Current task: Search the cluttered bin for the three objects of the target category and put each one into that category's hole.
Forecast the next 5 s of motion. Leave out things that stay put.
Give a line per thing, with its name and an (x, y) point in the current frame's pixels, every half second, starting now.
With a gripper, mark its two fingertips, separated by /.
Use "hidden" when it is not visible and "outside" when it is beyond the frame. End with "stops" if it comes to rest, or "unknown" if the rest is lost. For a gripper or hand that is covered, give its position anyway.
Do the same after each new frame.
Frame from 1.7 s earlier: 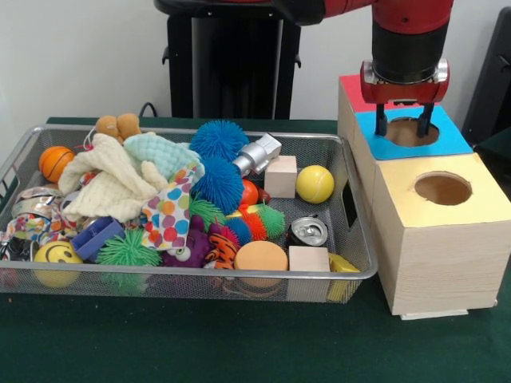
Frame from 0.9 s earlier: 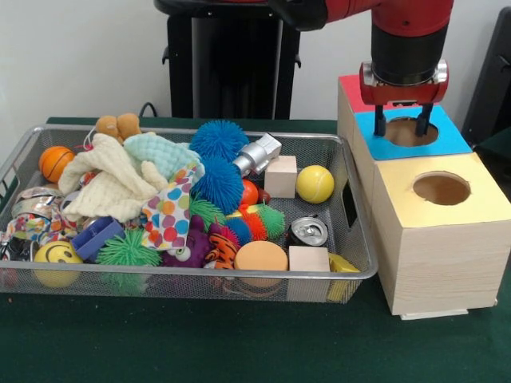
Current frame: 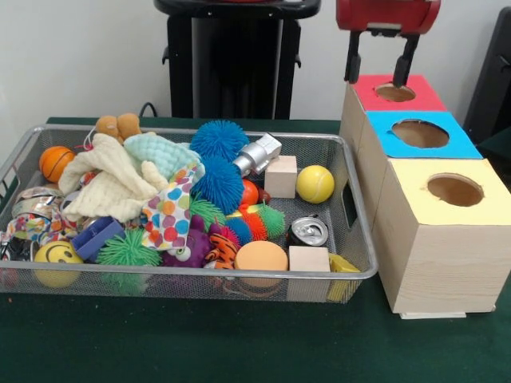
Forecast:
gripper: (388, 87)/(354, 85) (391, 75)/(354, 73) (319, 142)/(285, 139) (262, 171)/(230, 169) (249, 175)/(218, 173) (230, 163)/(197, 161) (186, 140)/(151, 139) (198, 149)/(164, 149) (236, 154)/(202, 156) (262, 152)/(229, 155) (267, 153)/(234, 156)

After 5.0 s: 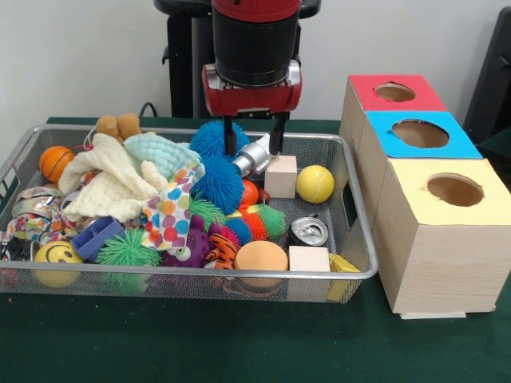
gripper: (267, 153)/(234, 156) (271, 157)/(238, 161) (275, 156)/(243, 160) (280, 153)/(249, 158) (287, 156)/(256, 161) (287, 158)/(257, 162) (285, 158)/(254, 163) (275, 159)/(244, 163) (269, 161)/(238, 165) (260, 161)/(229, 164) (253, 164)/(221, 167)

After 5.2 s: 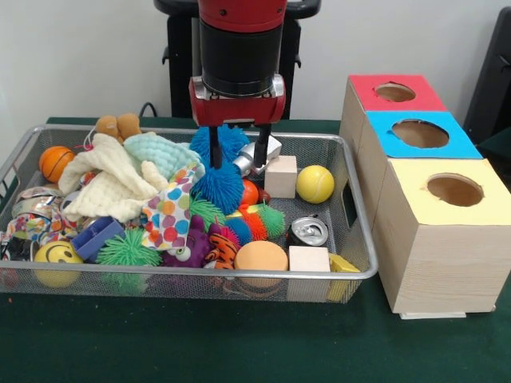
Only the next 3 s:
gripper: (252, 165)/(220, 168) (245, 166)/(212, 168) (223, 151)/(188, 152) (203, 168)/(165, 167) (211, 219)/(175, 220) (213, 240)/(179, 241) (190, 220)/(157, 221)

